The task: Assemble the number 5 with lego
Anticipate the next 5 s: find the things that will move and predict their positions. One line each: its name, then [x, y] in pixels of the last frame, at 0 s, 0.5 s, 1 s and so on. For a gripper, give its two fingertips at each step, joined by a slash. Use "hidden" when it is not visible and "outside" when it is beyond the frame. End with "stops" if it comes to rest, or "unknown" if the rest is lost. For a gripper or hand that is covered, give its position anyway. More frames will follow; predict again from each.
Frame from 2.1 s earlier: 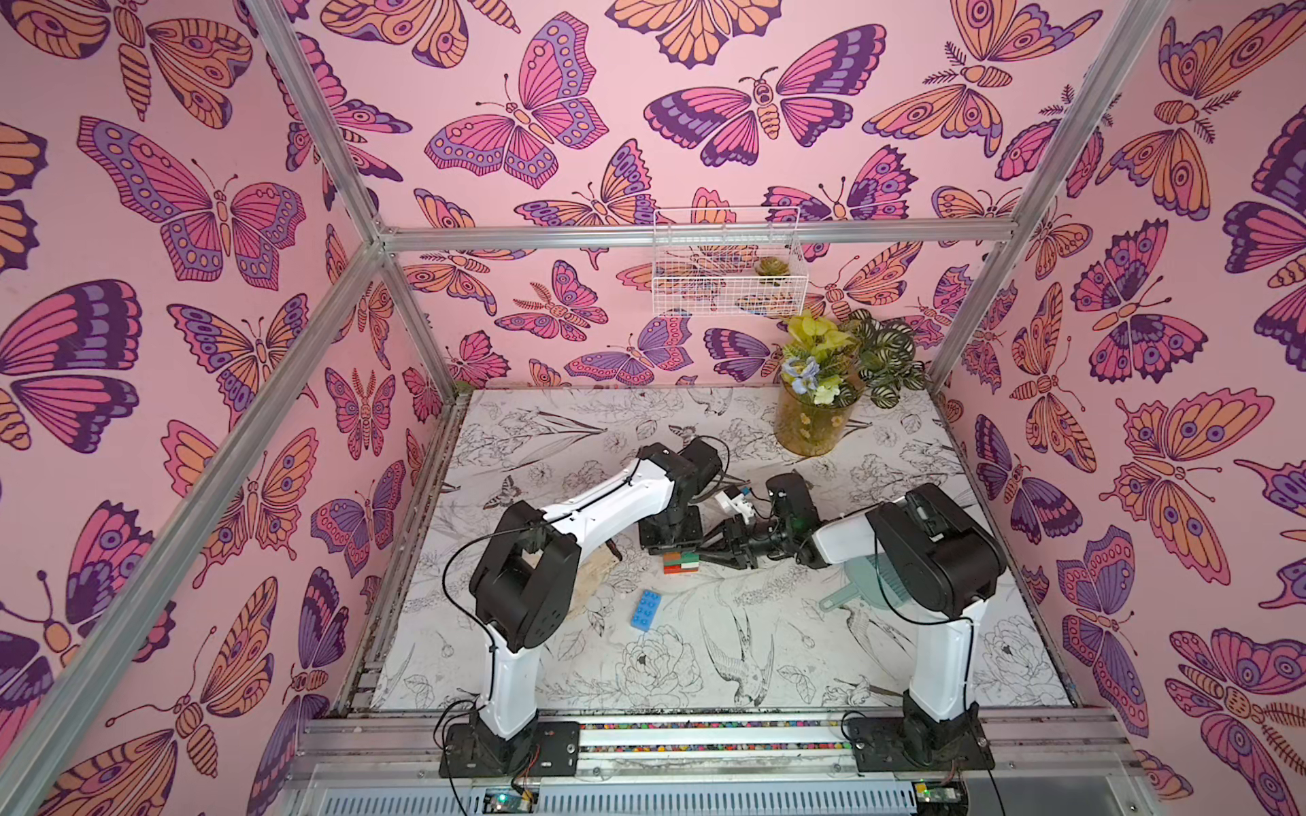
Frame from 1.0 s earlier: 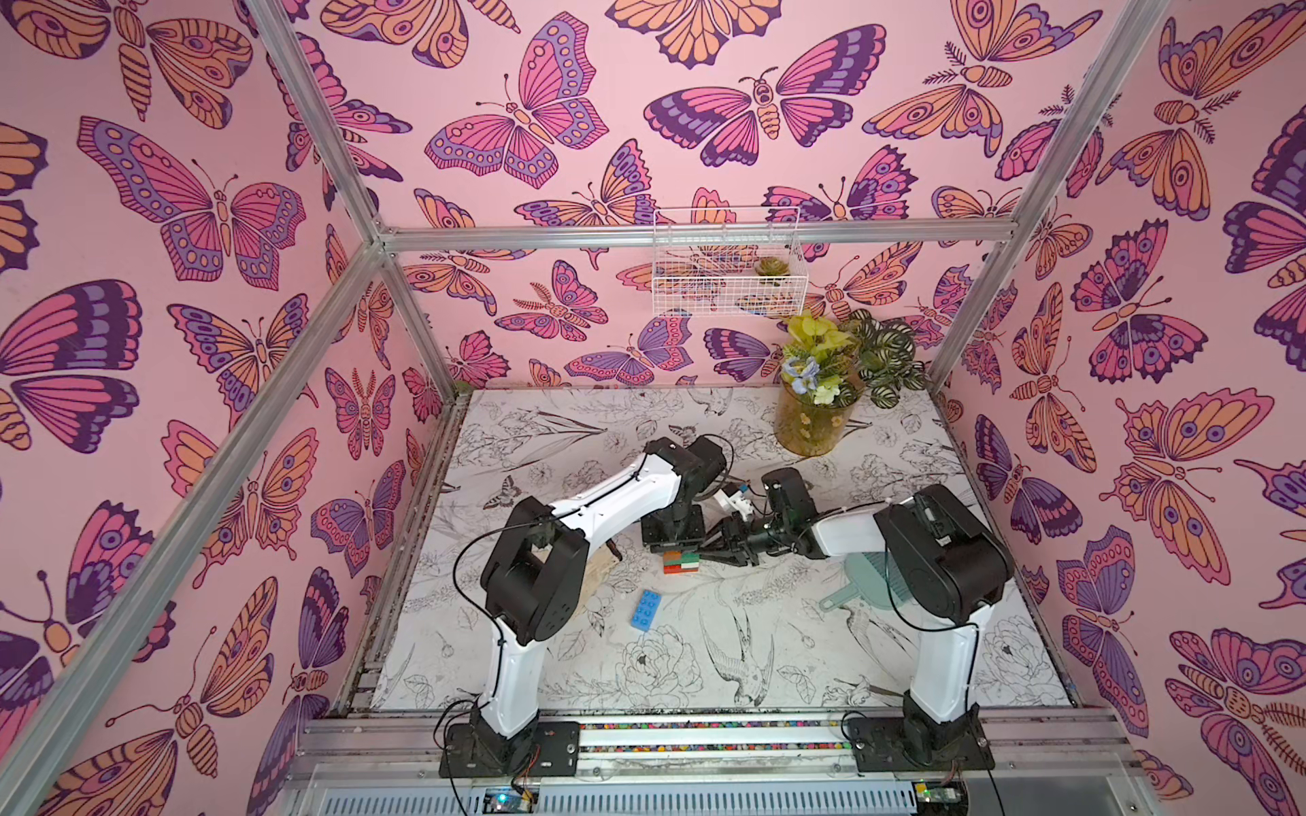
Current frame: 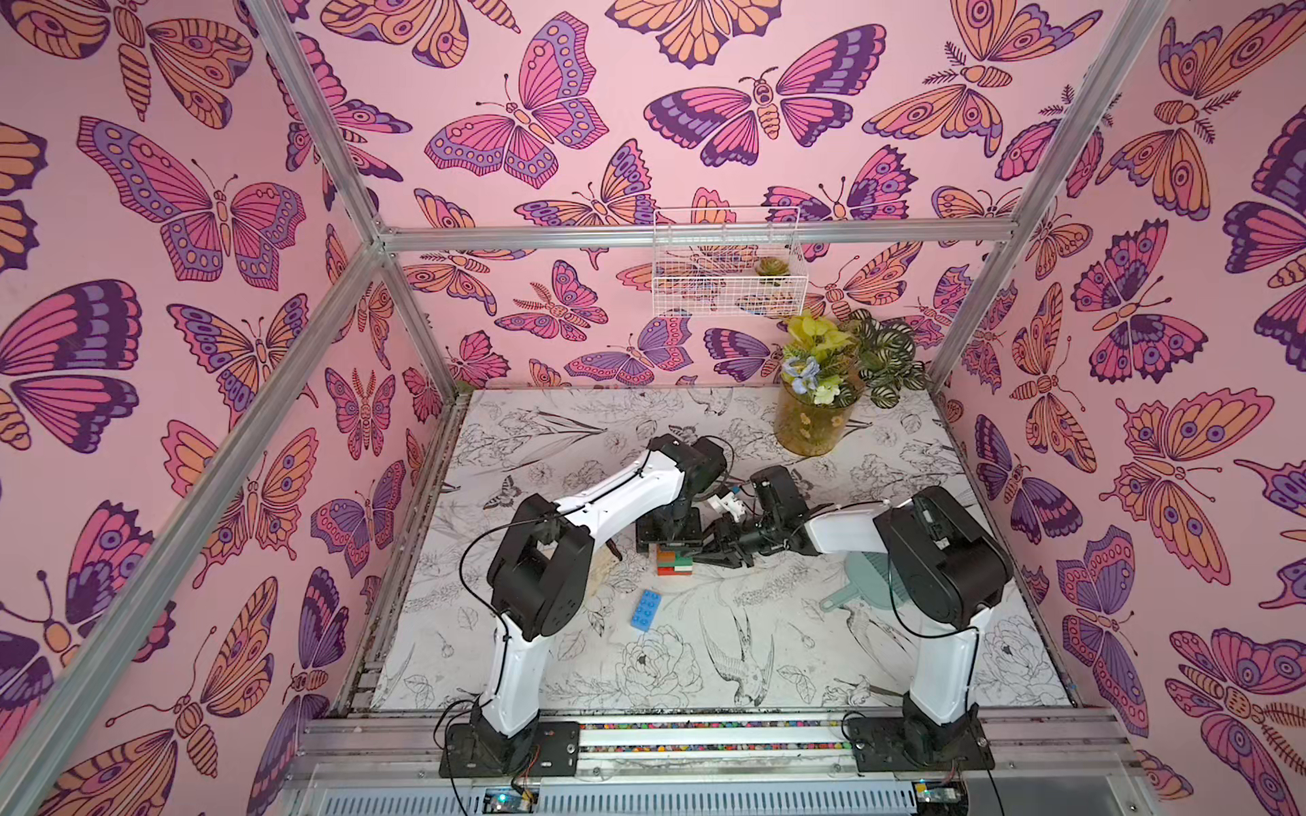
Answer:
robot's left gripper: [650, 556]/[685, 556] [648, 538]/[686, 538] [624, 583]/[661, 591] [639, 604]/[670, 614] [633, 615]/[661, 624] [628, 609]/[657, 620] [622, 612]/[652, 626] [630, 615]/[655, 627] [633, 623]/[649, 630] [645, 603]/[661, 613] [669, 571]/[676, 589]

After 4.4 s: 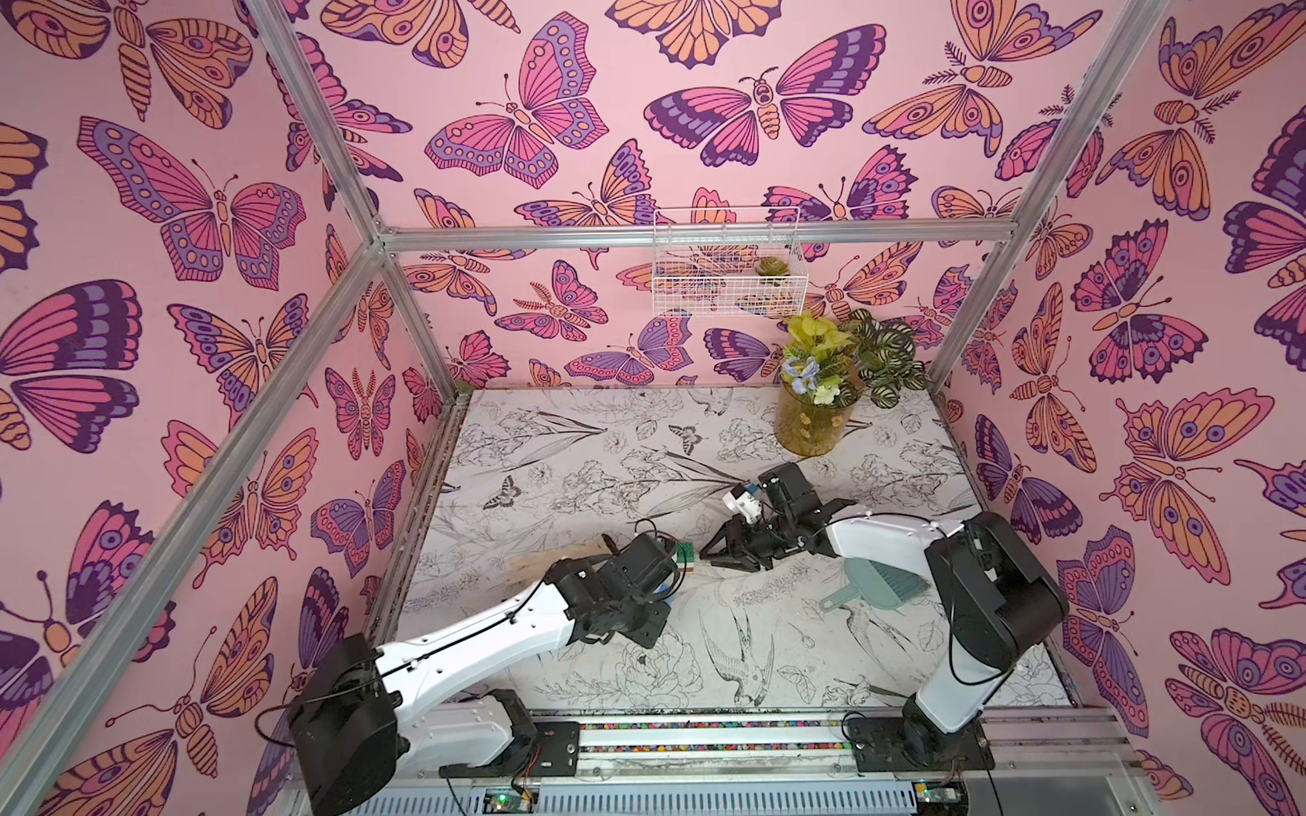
robot's left gripper: [643, 612]/[658, 621] [672, 574]/[680, 592] [673, 539]/[675, 557] [664, 537]/[664, 553] stops

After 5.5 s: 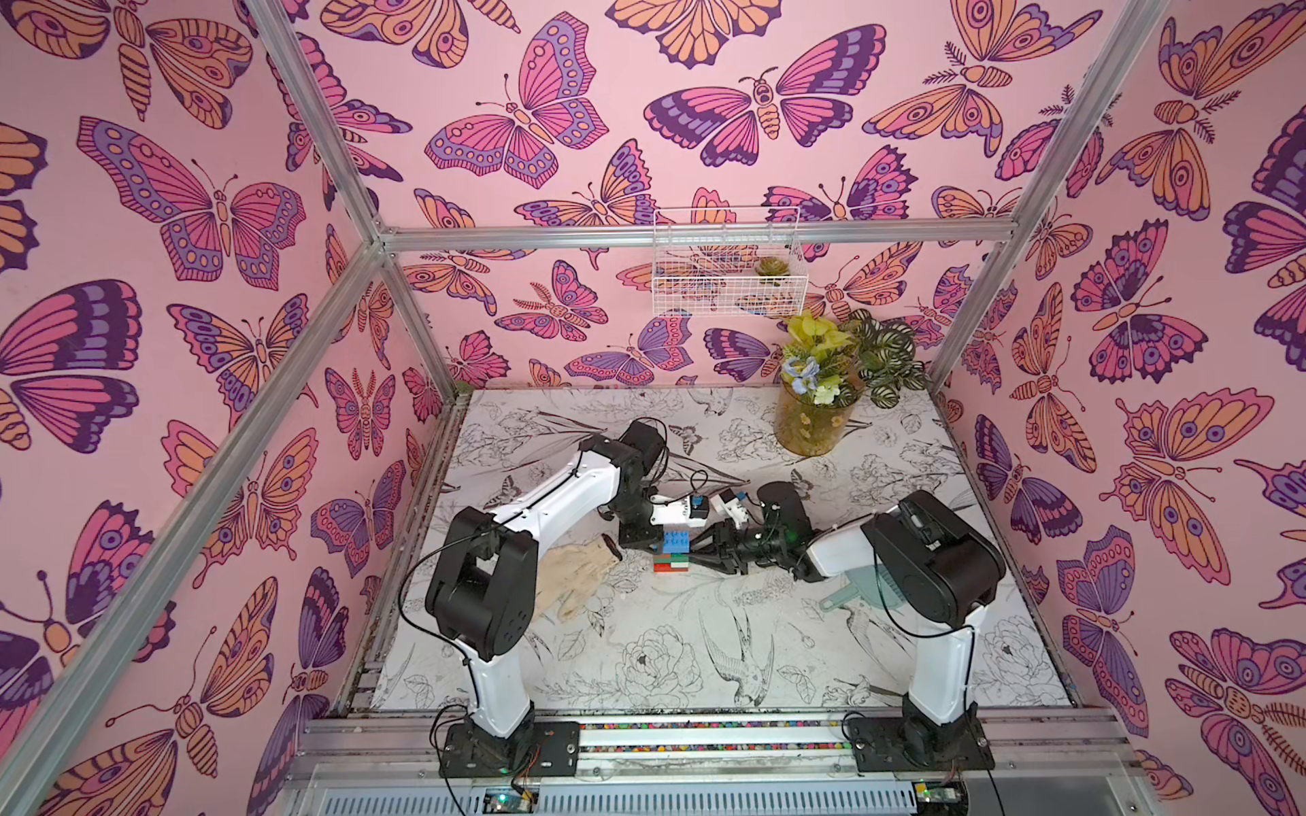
robot's left gripper: [660, 539]/[660, 554] [660, 539]/[661, 554] [660, 541]/[661, 557] [659, 539]/[661, 555] [650, 530]/[657, 577] [651, 511]/[659, 561] [642, 506]/[658, 554] [625, 502]/[655, 547] [626, 534]/[667, 572] [626, 556]/[669, 590] [630, 562]/[673, 593]

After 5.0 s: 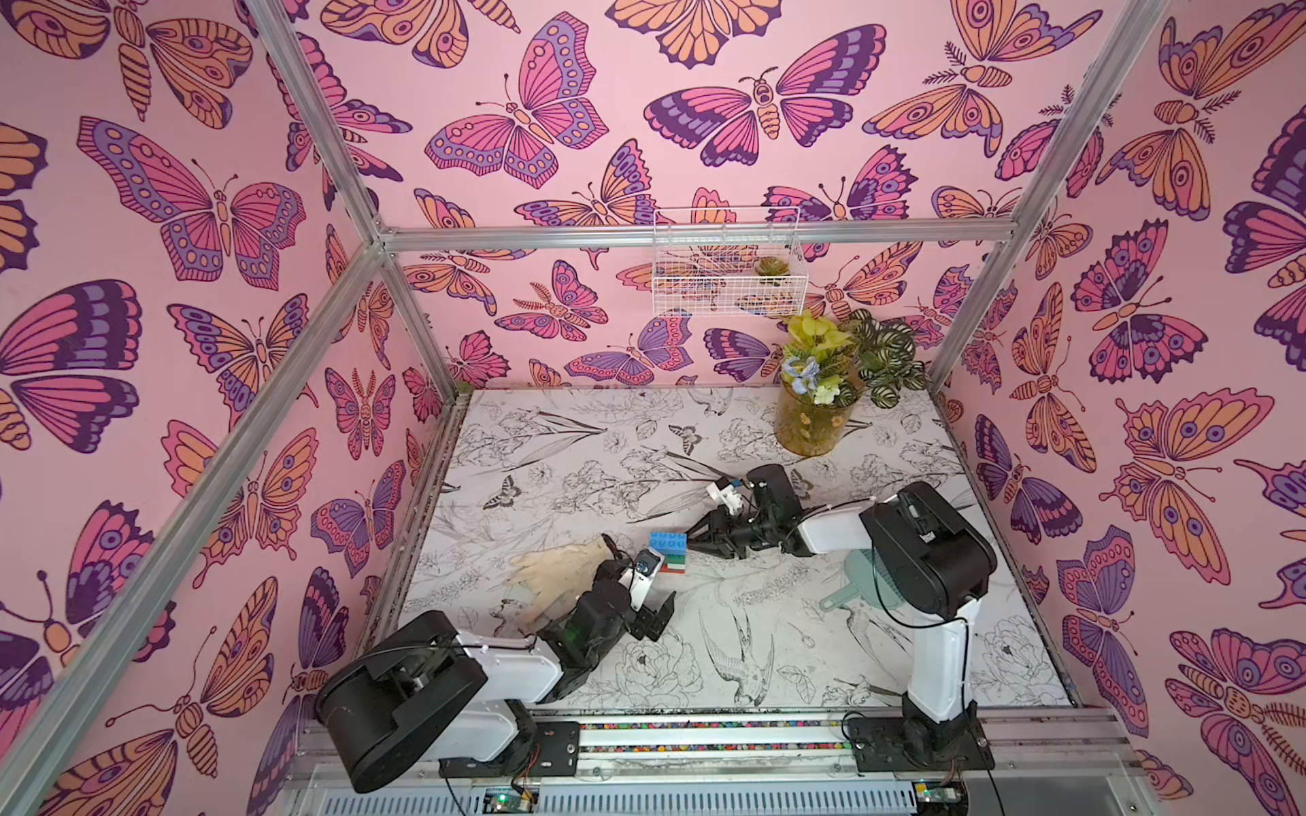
blue lego brick: [667, 543] [667, 547] [667, 547] [667, 547] [667, 547] [667, 547] [667, 547] [682, 518] [657, 562] hidden hidden
red, white, green and brown lego assembly: [667, 561] [661, 563] [661, 563] [661, 563] [661, 563] [663, 565] [663, 565] [677, 544] [649, 594] [628, 633] [630, 641]
robot's left gripper: [630, 562]/[673, 593] [634, 561]/[677, 592] [638, 558]/[679, 590] [638, 552]/[678, 582] [649, 544]/[684, 571] [655, 548]/[681, 568] [657, 549]/[682, 569] [665, 525]/[694, 542] [634, 584]/[668, 592] [605, 635]/[643, 634] [614, 641]/[651, 638]
robot's right gripper: [682, 539]/[688, 545] [684, 559]/[691, 566] [696, 553]/[702, 559] [698, 556]/[704, 563] [699, 556]/[706, 562] [701, 556]/[708, 562] [705, 549]/[712, 555] [715, 546]/[721, 552] stops

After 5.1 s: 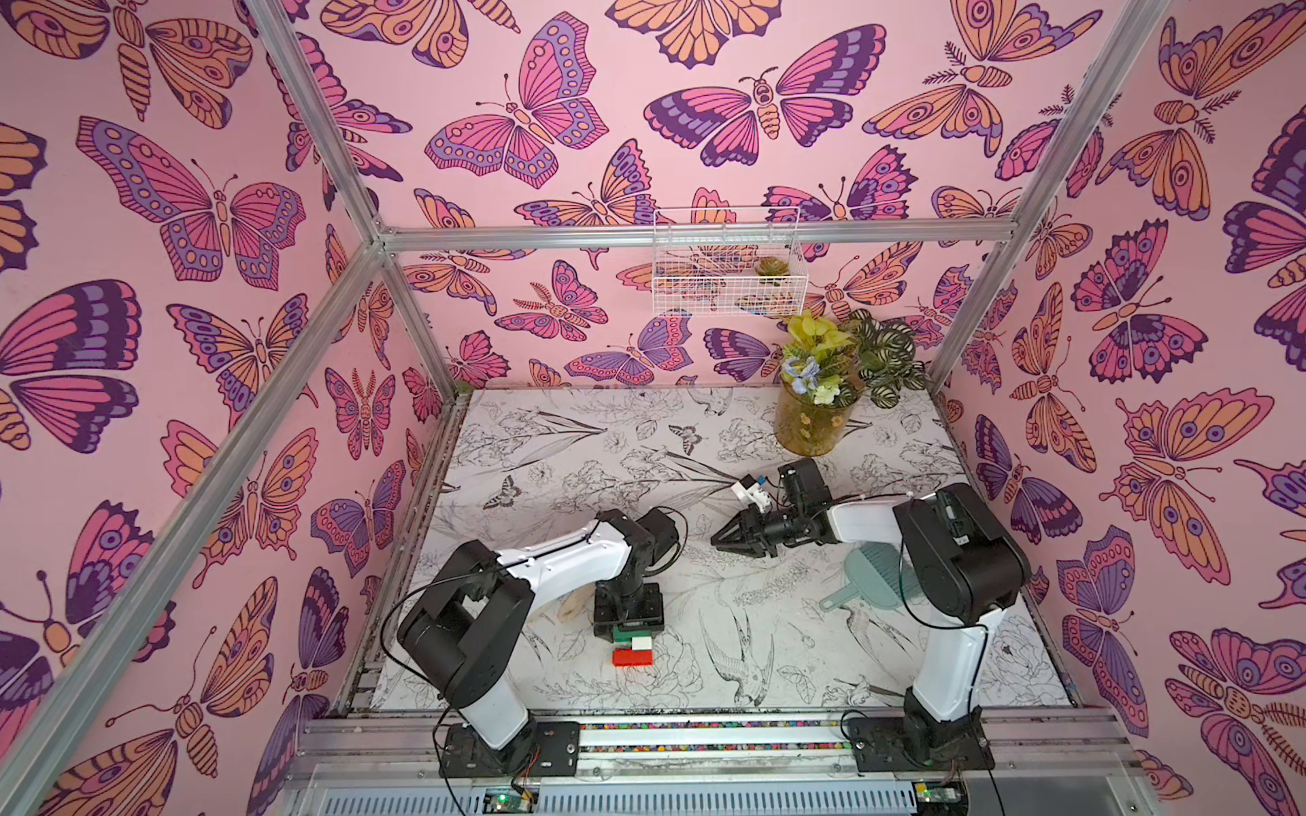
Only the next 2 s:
robot's left gripper: [615, 640]/[652, 637] [614, 641]/[658, 637] [608, 616]/[663, 617] [535, 509]/[589, 515] [510, 504]/[560, 502]
robot's right gripper: [712, 541]/[717, 546] [713, 544]/[718, 550] [714, 536]/[736, 550] [749, 498]/[789, 500] [841, 490]/[895, 497]

